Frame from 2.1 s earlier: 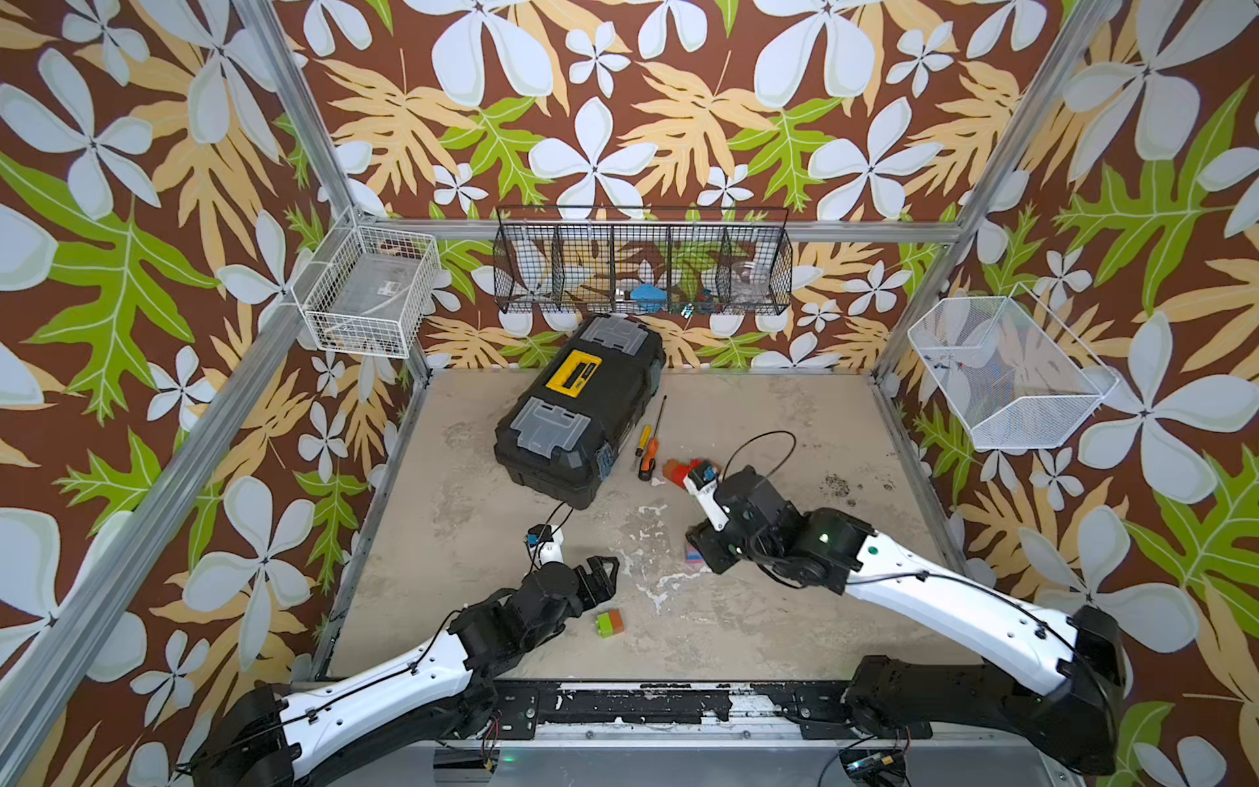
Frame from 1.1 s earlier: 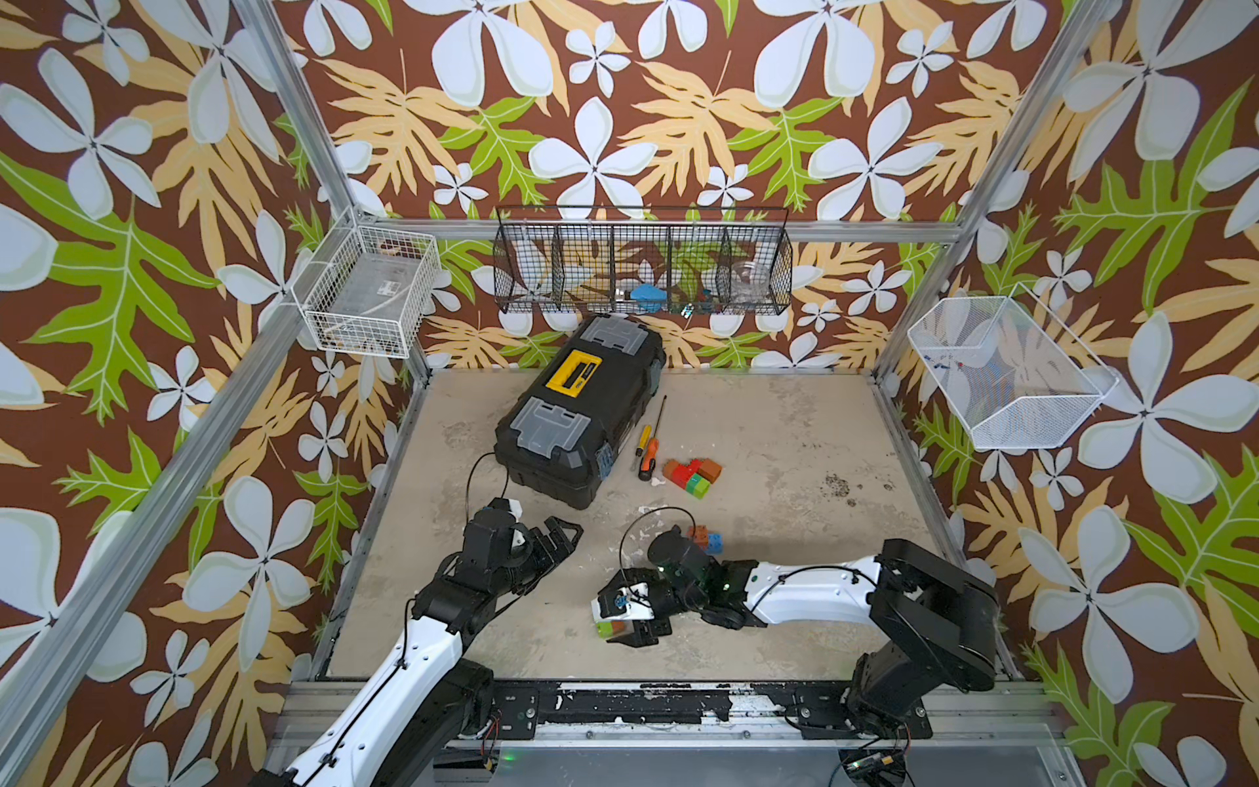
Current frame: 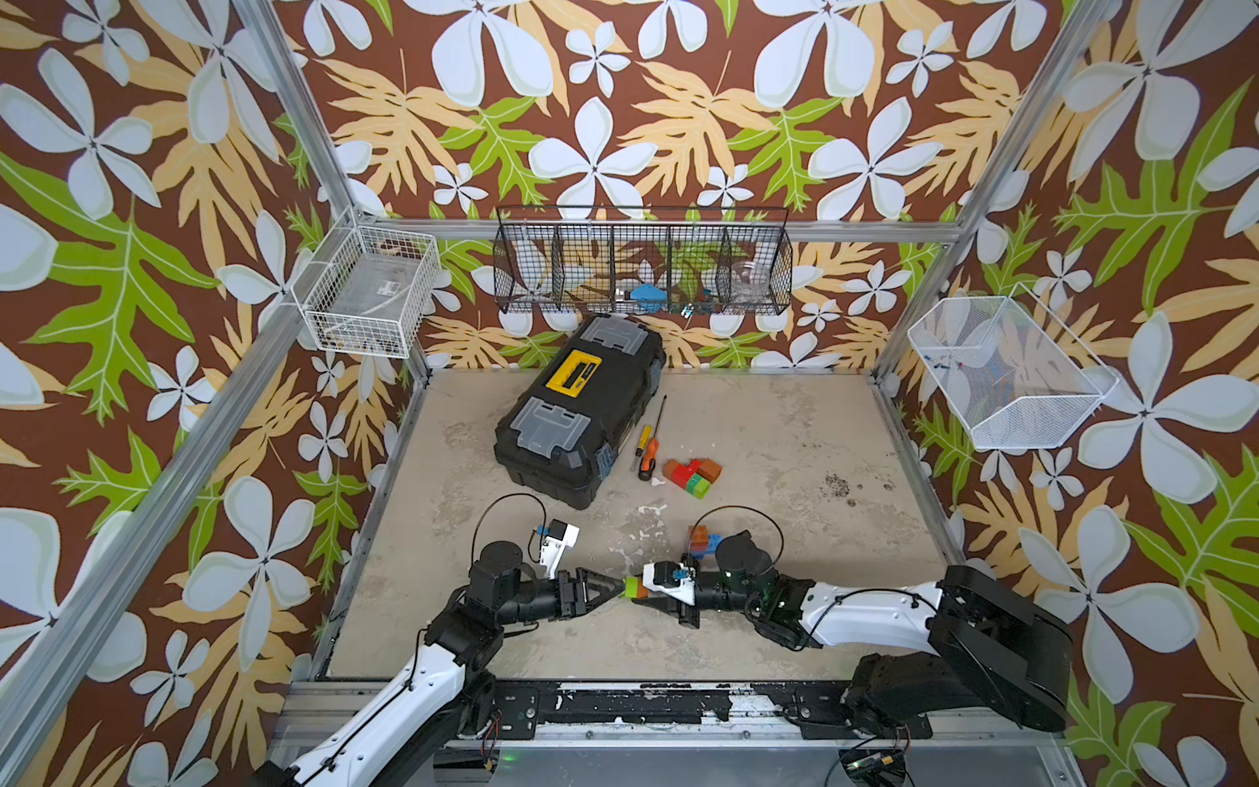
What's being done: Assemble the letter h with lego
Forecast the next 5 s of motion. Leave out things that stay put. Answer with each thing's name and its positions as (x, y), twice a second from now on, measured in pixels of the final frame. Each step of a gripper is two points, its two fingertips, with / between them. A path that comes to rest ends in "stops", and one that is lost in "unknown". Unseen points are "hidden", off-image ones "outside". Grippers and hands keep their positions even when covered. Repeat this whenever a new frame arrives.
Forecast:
orange, blue and pink lego assembly: (702, 543) (702, 543) (702, 543) (702, 543) (702, 543) (702, 543) (702, 543) (701, 543) (698, 542) (687, 535) (647, 547)
robot's left gripper: (609, 592)/(623, 587) (619, 593)/(626, 591) (619, 593)/(625, 591) (621, 583)/(634, 581) (646, 572)/(664, 574) (642, 559)/(678, 562) (600, 547)/(633, 540) (598, 552)/(631, 545) (597, 553)/(630, 546) (586, 537)/(620, 525) (541, 540)/(582, 519)
robot's right gripper: (634, 599)/(635, 582) (621, 606)/(621, 587) (625, 622)/(631, 563) (686, 502)/(728, 488) (716, 503)/(753, 508) (719, 511)/(748, 516) (690, 528)/(723, 525) (686, 535)/(714, 531) (689, 542)/(705, 539) (678, 526)/(694, 527) (630, 546)/(647, 548)

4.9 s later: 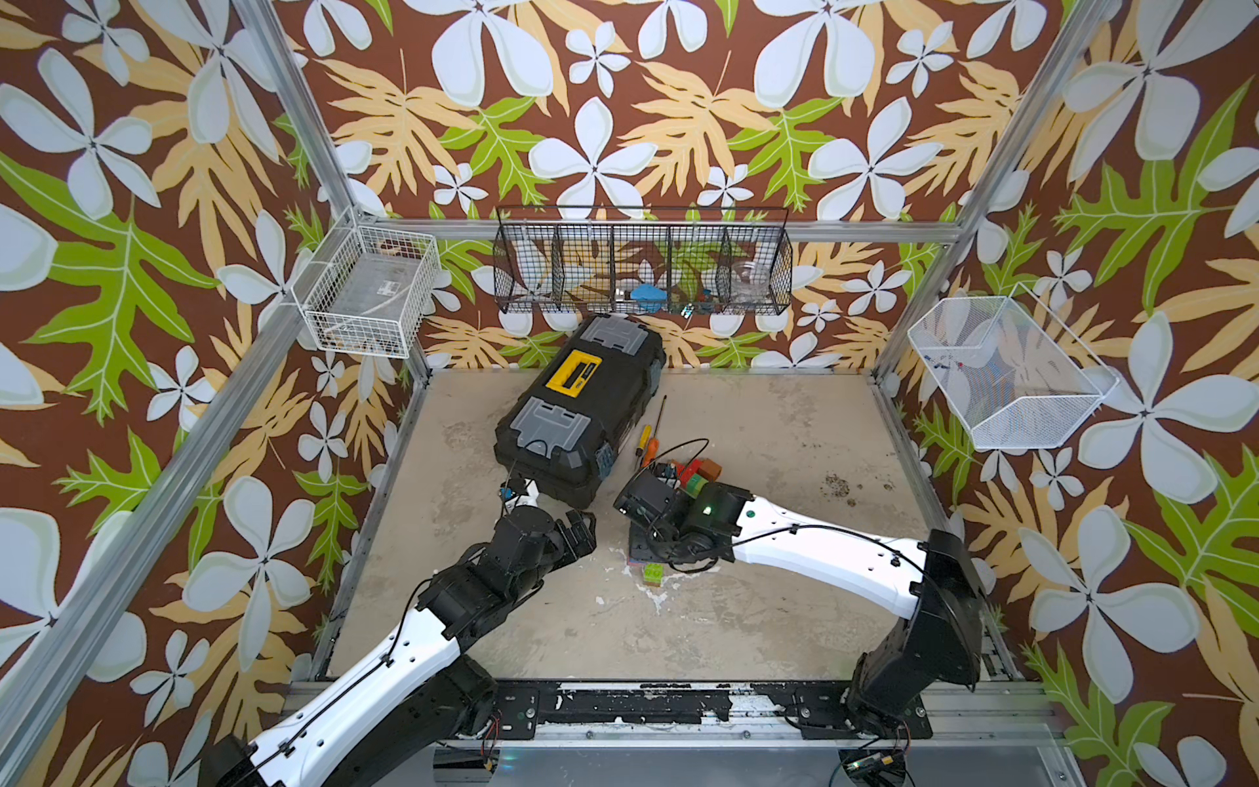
robot's left gripper: (551, 537)/(593, 518) (541, 556)/(582, 534) (543, 557)/(583, 535) (559, 550)/(596, 531) (557, 548)/(590, 530) (573, 557)/(602, 541) (583, 554)/(609, 540) (584, 553)/(609, 540) (586, 551)/(610, 538) (592, 552)/(616, 543) (595, 560)/(620, 553)
robot's right gripper: (637, 542)/(654, 544) (614, 558)/(630, 559) (598, 559)/(637, 559) (606, 546)/(643, 544) (619, 551)/(642, 548) (615, 555)/(635, 552) (623, 552)/(640, 549) (632, 552)/(642, 551) (630, 551)/(647, 551) (652, 532)/(682, 520) (651, 576)/(656, 539)

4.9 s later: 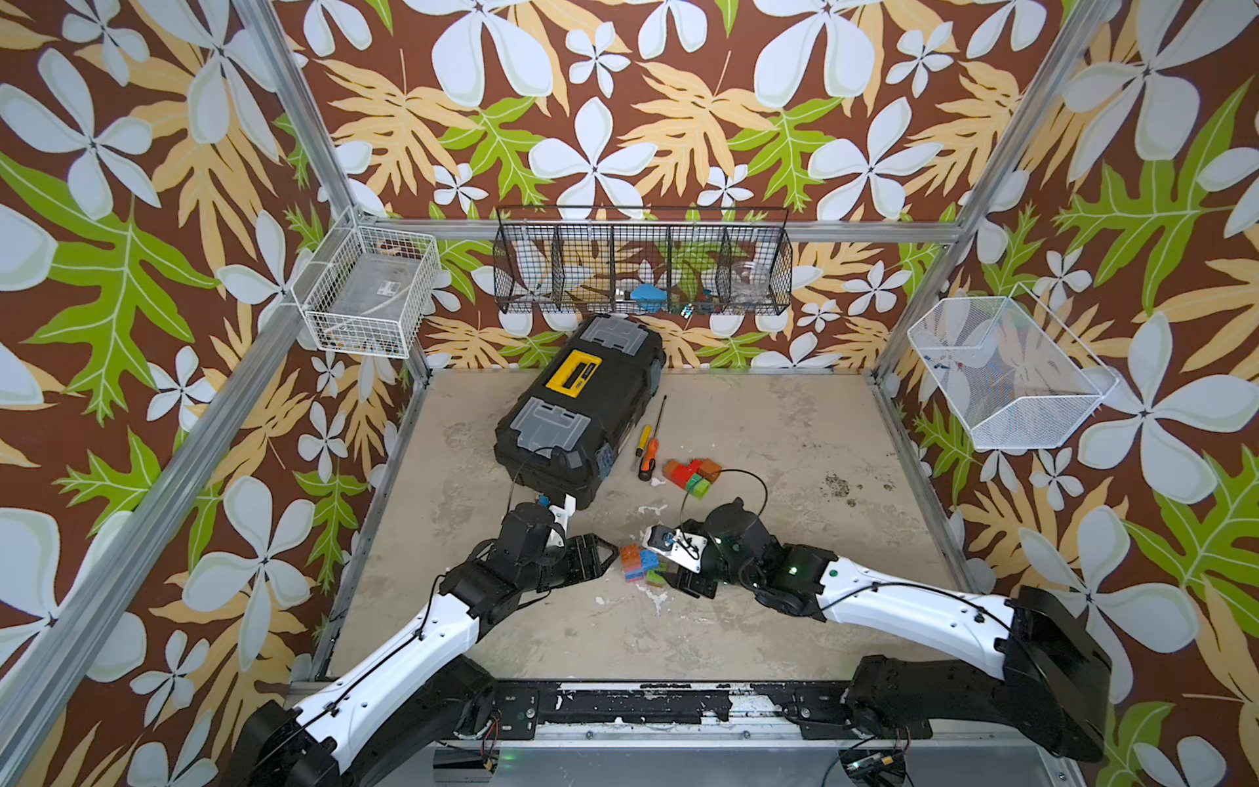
robot's left gripper: (594, 559)/(619, 551) (596, 561)/(621, 554) (596, 561)/(621, 554) (591, 560)/(618, 551) (578, 557)/(608, 545) (580, 558)/(610, 546) (578, 556)/(607, 545) (576, 556)/(606, 544) (575, 556)/(604, 543) (571, 506)/(614, 504) (598, 522)/(630, 555)
robot's right gripper: (657, 573)/(667, 537) (644, 582)/(643, 548) (641, 573)/(641, 556) (636, 558)/(639, 533) (656, 551)/(655, 527) (649, 570)/(645, 547) (643, 585)/(637, 555) (634, 583)/(632, 563) (638, 570)/(638, 562) (642, 556)/(642, 545) (654, 558)/(654, 551)

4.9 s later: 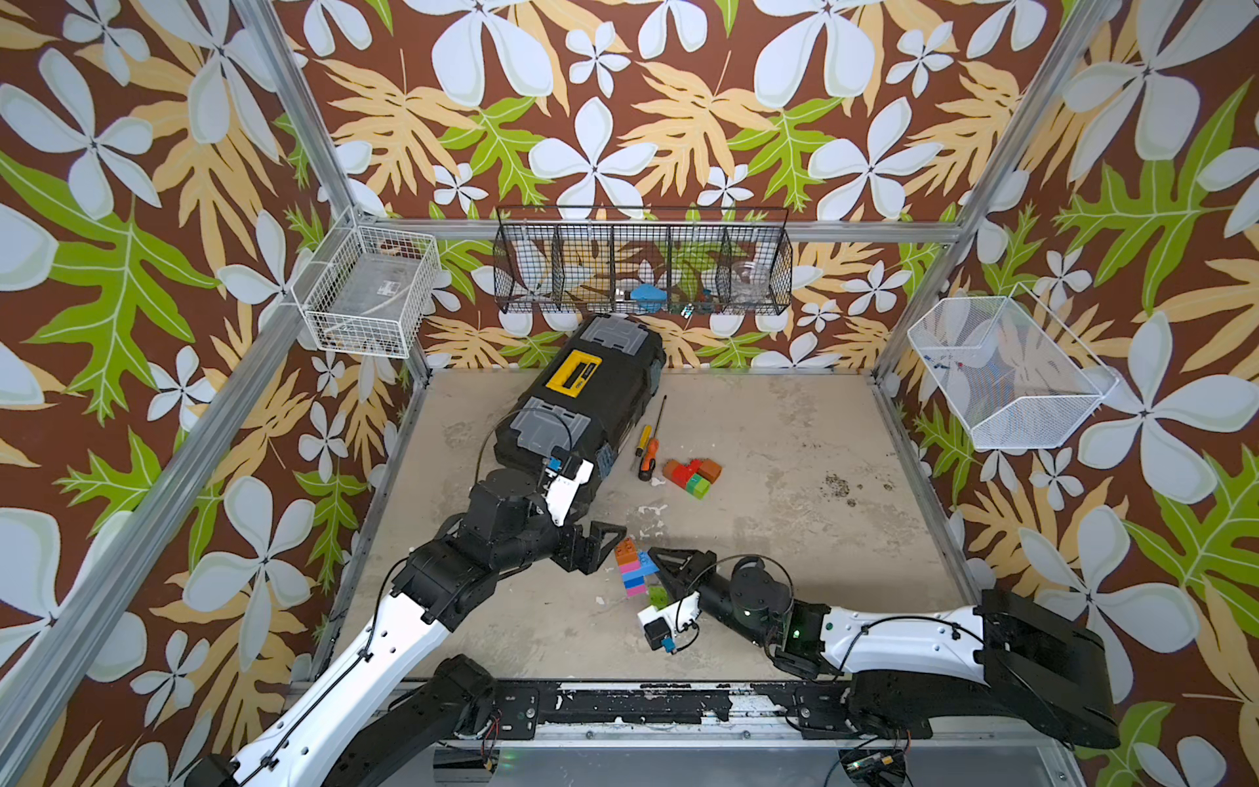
robot's left gripper: (590, 510)/(626, 532) (612, 538)/(632, 588) (622, 555)/(632, 592) (629, 571)/(634, 594) (625, 576)/(629, 596) (620, 581)/(622, 600) (628, 585)/(628, 605) stops
robot's right gripper: (651, 559)/(651, 552) (653, 565)/(652, 560) (648, 571)/(647, 566) (648, 572)/(646, 567) (652, 599)/(645, 583) (667, 595)/(672, 562) (674, 565)/(694, 559) (670, 590)/(692, 590) (669, 594)/(684, 594) (665, 592)/(676, 593) (658, 592)/(665, 594)

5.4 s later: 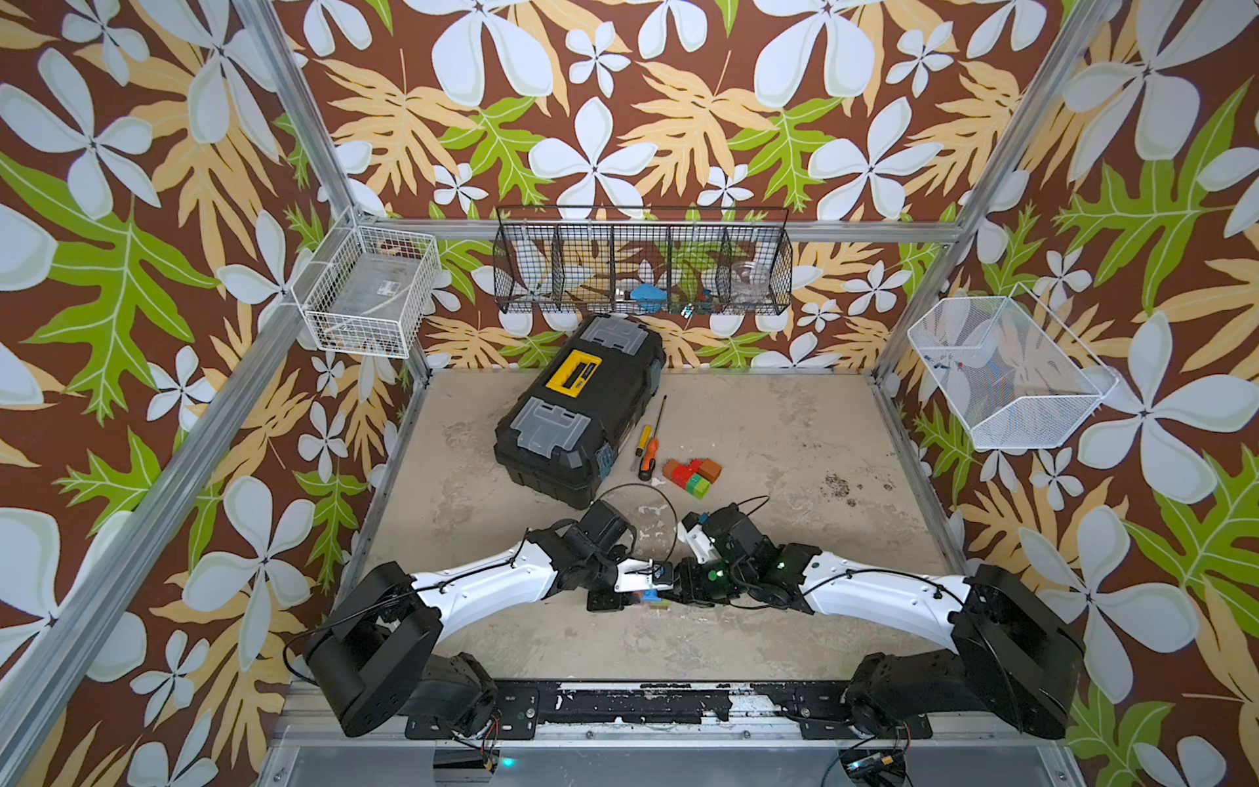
robot's left gripper: (639, 584)/(638, 603) (638, 583)/(637, 604) (640, 584)/(639, 603) (645, 583)/(644, 606) (647, 557)/(647, 613) (627, 495)/(660, 541) (605, 546)/(632, 549) (614, 568)/(640, 568) (611, 576)/(636, 576) (602, 557)/(631, 557) (563, 529)/(600, 526)
robot's right gripper: (658, 594)/(665, 595) (656, 593)/(662, 594) (656, 591)/(660, 592) (674, 595)/(677, 595) (671, 575)/(688, 576) (660, 584)/(678, 583) (661, 582)/(677, 581) (653, 588)/(665, 587) (656, 587)/(662, 587) (659, 577)/(677, 576) (670, 603)/(680, 567)

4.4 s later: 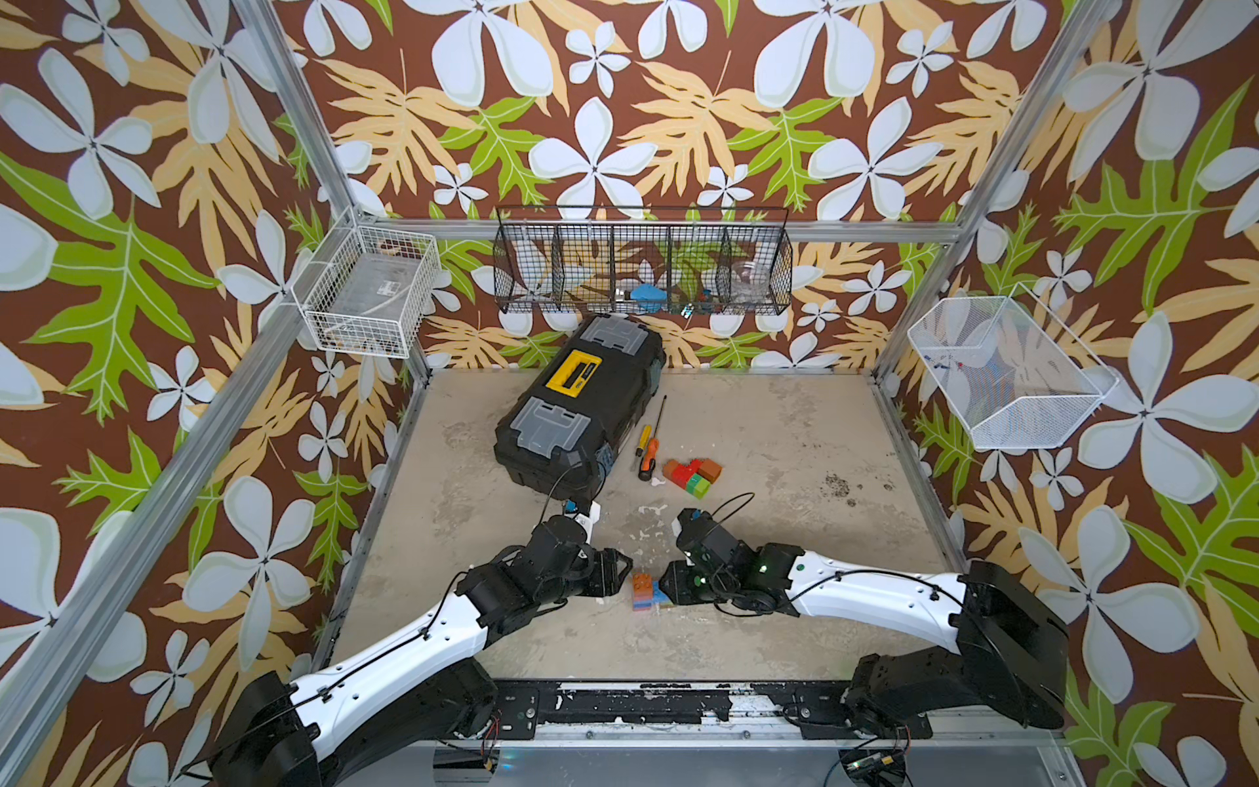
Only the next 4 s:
robot's left gripper: (606, 563)/(632, 564) (573, 529)/(608, 528) (561, 532)/(597, 527) (560, 531)/(596, 526) (572, 542)/(607, 534) (568, 532)/(608, 517) (519, 499)/(569, 502) (469, 504)/(525, 496) (474, 490)/(526, 487)
robot's right gripper: (660, 585)/(672, 584) (669, 586)/(686, 560) (660, 608)/(658, 575) (665, 613)/(663, 598) (667, 600)/(666, 585) (670, 582)/(676, 540) (756, 483)/(808, 465) (800, 490)/(852, 492) (811, 478)/(861, 483)

